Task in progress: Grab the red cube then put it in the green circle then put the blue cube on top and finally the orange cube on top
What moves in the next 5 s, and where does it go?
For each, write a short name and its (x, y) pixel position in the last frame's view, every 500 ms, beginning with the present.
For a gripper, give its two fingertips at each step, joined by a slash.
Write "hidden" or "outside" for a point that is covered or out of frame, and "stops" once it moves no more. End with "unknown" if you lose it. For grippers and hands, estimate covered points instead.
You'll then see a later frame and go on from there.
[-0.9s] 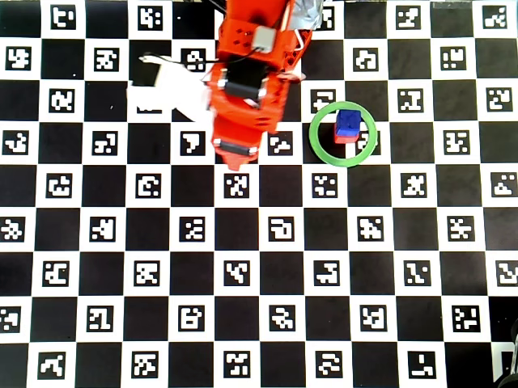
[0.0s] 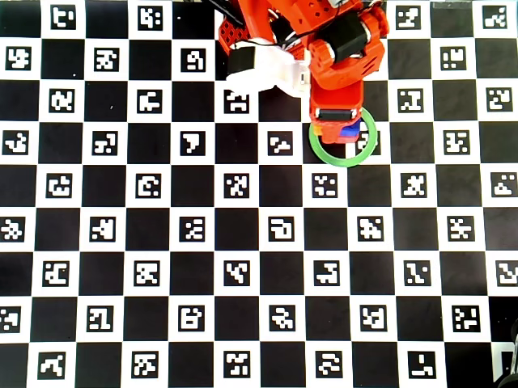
orange cube: (326, 122) (347, 115) (355, 116) (357, 118) (356, 120) (354, 120) (352, 117) (350, 113) stops
red robot gripper: (329, 141)/(329, 115) (350, 133)/(350, 108) (357, 135)/(357, 110) (358, 138)/(358, 112) (356, 139)/(357, 113) (354, 139)/(355, 113) (354, 137)/(355, 112) (352, 148)/(354, 108) (351, 156)/(354, 107) (364, 154)/(365, 101) (344, 146)/(345, 109)

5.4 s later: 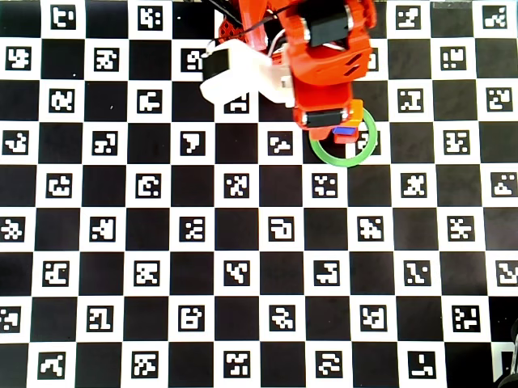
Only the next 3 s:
red robot gripper: (318, 138)/(321, 121) (285, 150)/(283, 143) (278, 164)/(273, 163) (280, 179)/(273, 179) (275, 176)/(269, 177) (269, 139)/(264, 139) (263, 136)/(258, 136)

